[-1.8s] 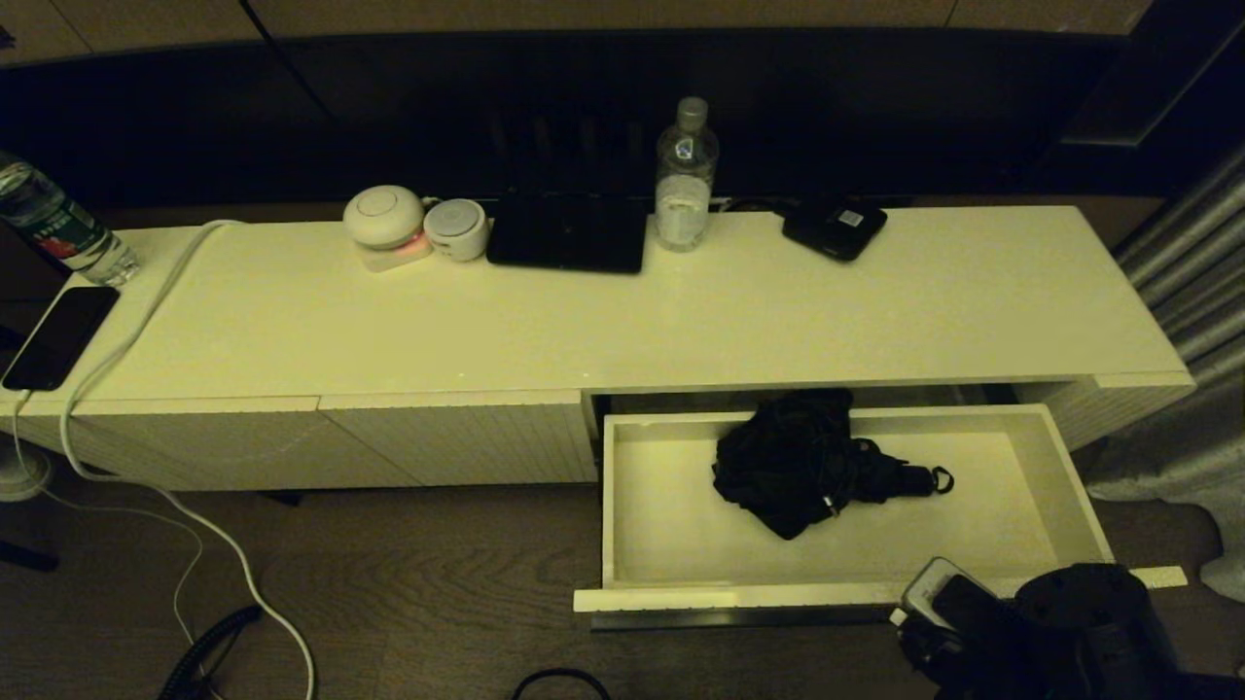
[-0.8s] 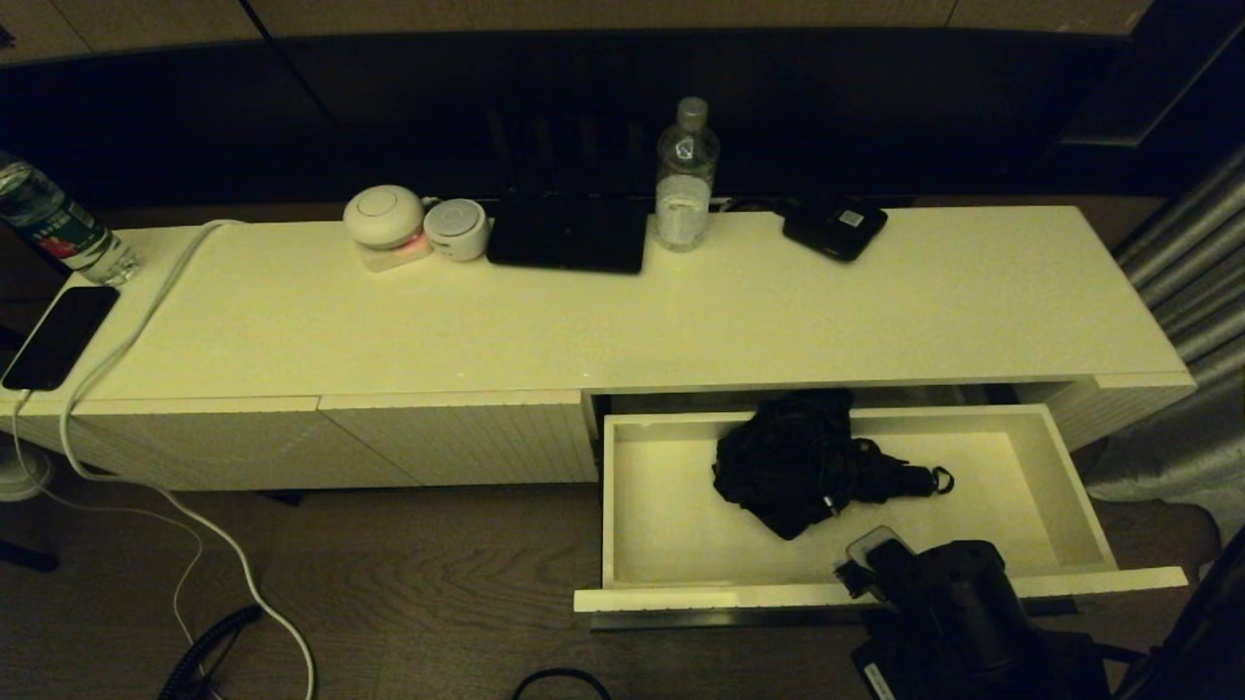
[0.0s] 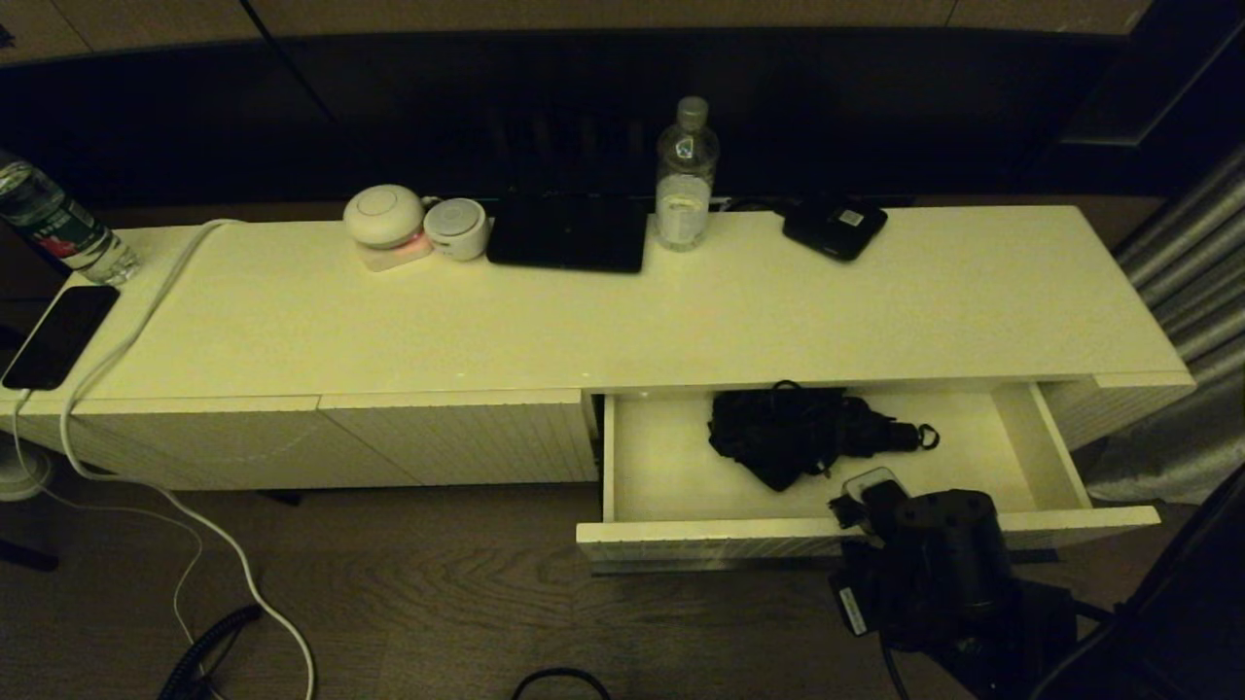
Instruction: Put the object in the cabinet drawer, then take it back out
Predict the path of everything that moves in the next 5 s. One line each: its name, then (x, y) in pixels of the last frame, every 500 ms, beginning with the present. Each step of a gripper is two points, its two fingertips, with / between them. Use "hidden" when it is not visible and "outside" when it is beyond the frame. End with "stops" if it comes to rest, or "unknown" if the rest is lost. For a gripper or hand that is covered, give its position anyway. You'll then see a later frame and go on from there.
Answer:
black folding umbrella: (800, 422) (794, 402) (791, 388) (786, 369) (782, 354) hidden hidden hidden hidden hidden hidden
white cabinet drawer: (842, 459) (837, 439) (833, 424) (827, 404) (822, 389) (821, 382) (820, 374) stops
robot's right gripper: (849, 549)/(851, 549) (843, 519)/(845, 518) (834, 493)/(836, 492) (825, 463)/(827, 463) (808, 430)/(810, 430) (800, 410)/(802, 410) (805, 410)/(806, 410) (849, 433)/(851, 432) (967, 500)/(968, 499) (1020, 599)/(1020, 596) (941, 629)/(941, 626)

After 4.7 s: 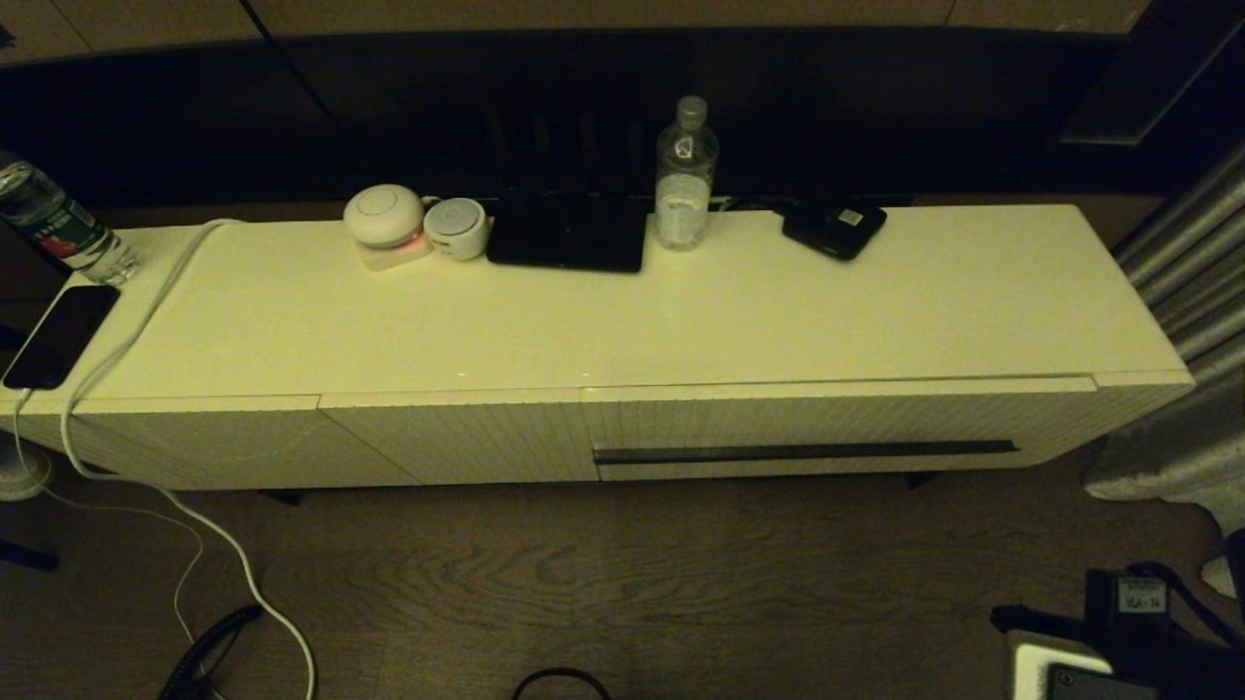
robot's right gripper: (995, 613)/(995, 610) (906, 639)/(906, 636) (875, 627)/(875, 622) (862, 649)/(860, 576) (853, 656)/(847, 559) (840, 613)/(836, 518) (846, 617)/(836, 522) (836, 595)/(830, 505) (832, 579)/(825, 491) (828, 563)/(824, 479) (821, 539)/(820, 459)

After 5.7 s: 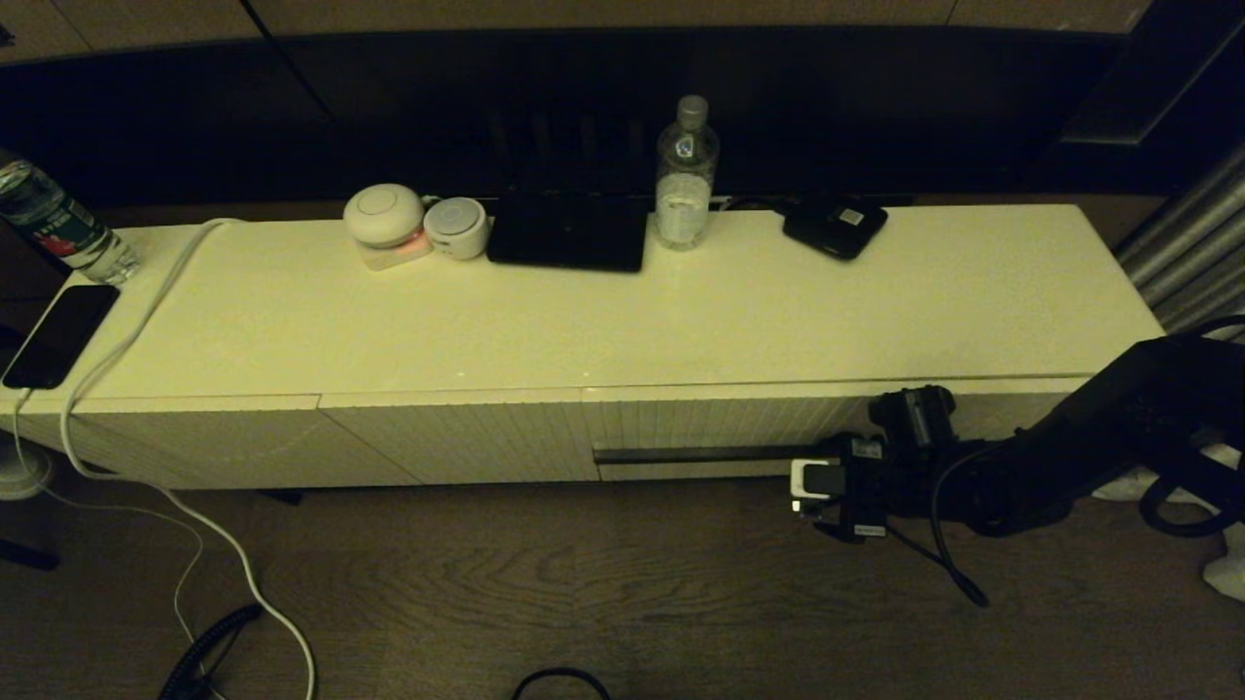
white cabinet drawer: (819, 369) (819, 369) (819, 369) (819, 369) (819, 369) (819, 369) (819, 369) (820, 374) (826, 397) (832, 419) (835, 430)
robot's right gripper: (817, 523)/(819, 447) (815, 524)/(817, 448) (818, 534)/(819, 458) (832, 569)/(830, 487) (832, 560)/(830, 477) (817, 527)/(819, 448) (810, 523)/(812, 446) (814, 532)/(816, 456) (821, 560)/(820, 480) (841, 607)/(834, 520) (864, 638)/(852, 540)

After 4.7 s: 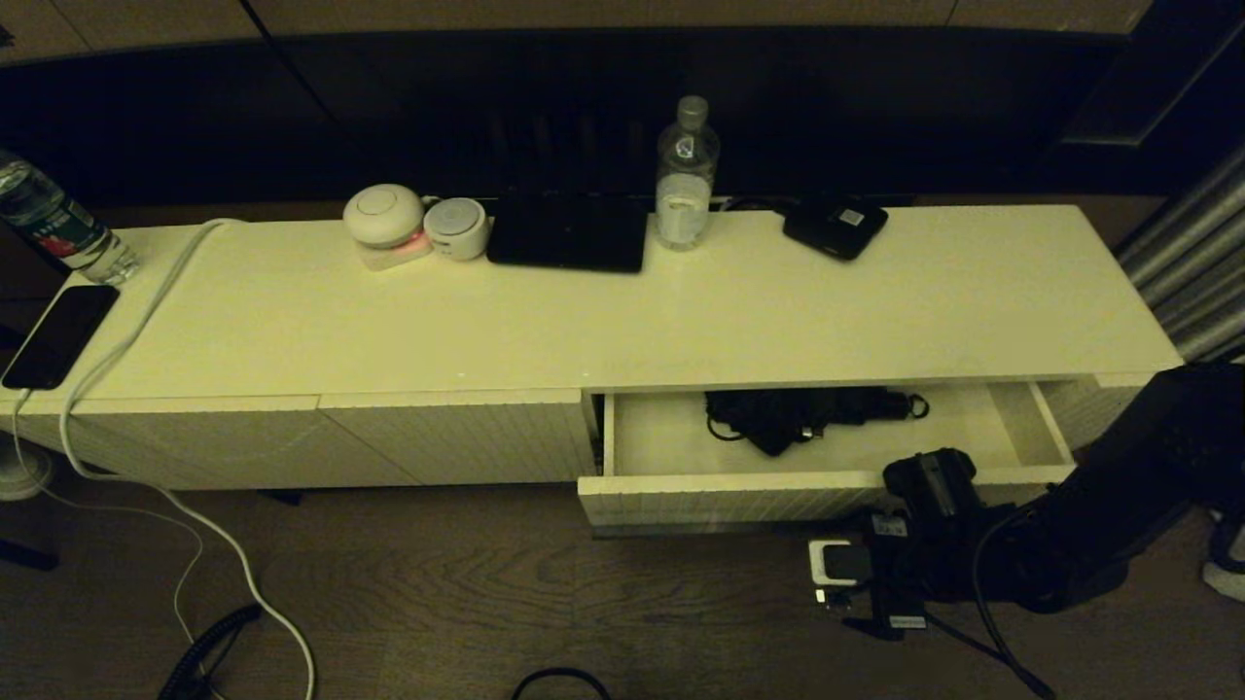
black folding umbrella: (794, 397) (794, 397) (794, 397) (794, 397) (794, 397) (794, 397) (794, 397) (796, 412) (800, 434) (804, 455) (806, 465)
white cabinet drawer: (835, 430) (835, 430) (835, 430) (835, 430) (835, 430) (835, 430) (835, 430) (838, 445) (843, 469) (848, 492) (851, 503)
robot's right gripper: (853, 630)/(842, 538) (875, 631)/(866, 530) (947, 560)/(957, 515) (974, 517)/(975, 515) (884, 443)/(886, 443) (851, 455)/(853, 455) (851, 459)/(853, 459) (862, 500)/(864, 499) (865, 555)/(867, 555) (870, 602)/(873, 602) (876, 621)/(878, 621)

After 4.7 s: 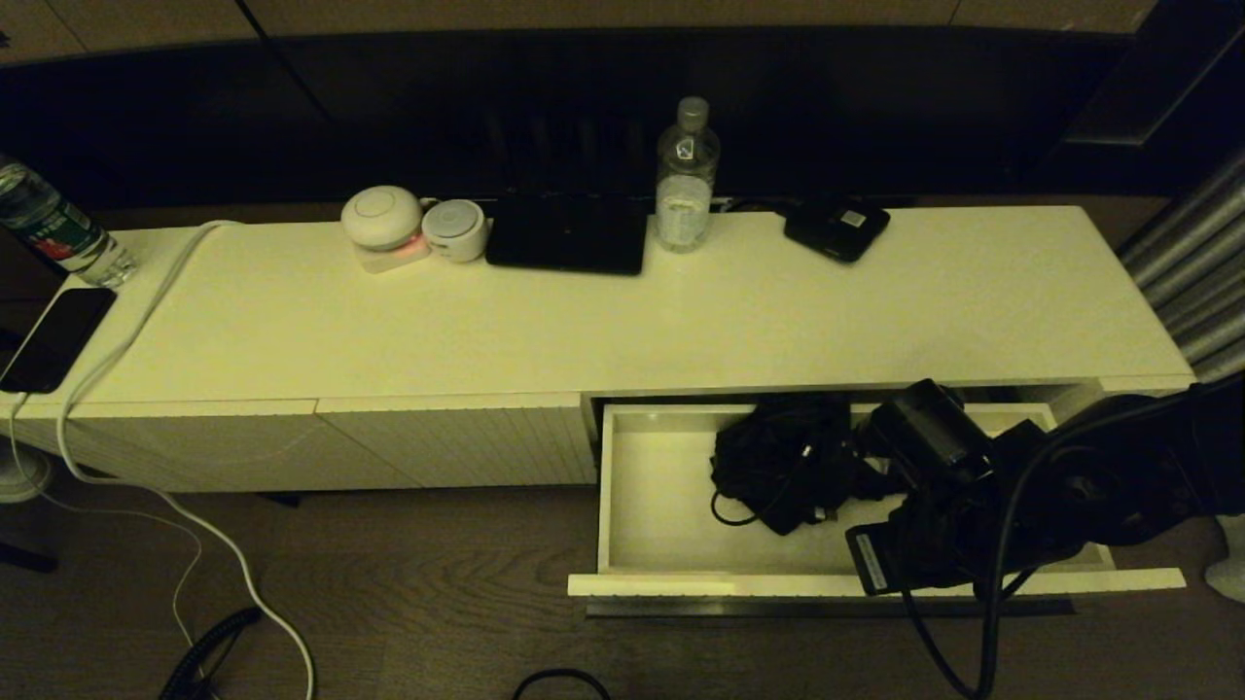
robot's right gripper: (875, 613)/(877, 613) (881, 631)/(883, 631) (888, 618)/(890, 618) (875, 514)/(877, 514) (843, 479)/(845, 479) (815, 483)/(849, 483) (774, 476)/(846, 481) (738, 463)/(818, 474) (738, 456)/(818, 470) (754, 461)/(808, 470) (776, 465)/(783, 466)

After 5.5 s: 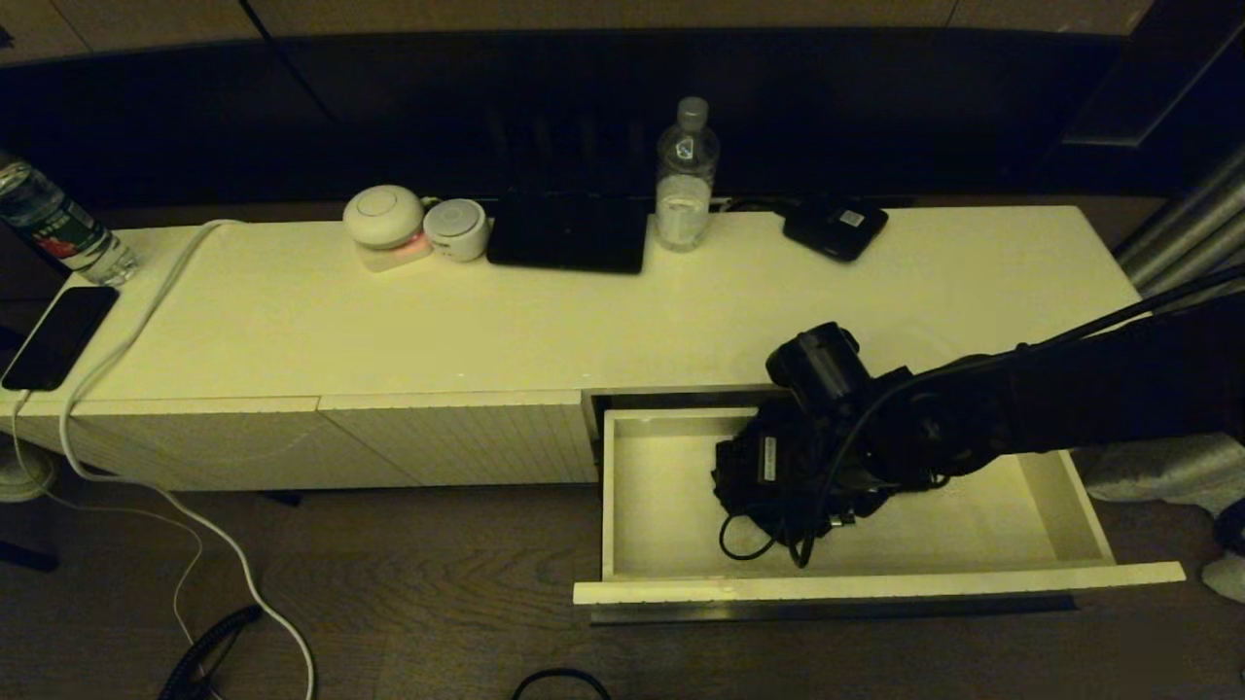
black folding umbrella: (809, 473) (806, 471) (809, 443) (826, 418) (842, 367) (857, 304) (851, 265) (840, 272) (832, 278) stops
robot's right gripper: (781, 473)/(788, 474) (801, 451)/(809, 452) (828, 407)/(836, 407) (857, 369)/(866, 370) (884, 306)/(894, 307) (915, 234)/(926, 233) (912, 188)/(923, 187) (877, 217)/(885, 216) (833, 253)/(841, 252) (844, 232)/(853, 231) (856, 219)/(865, 217)

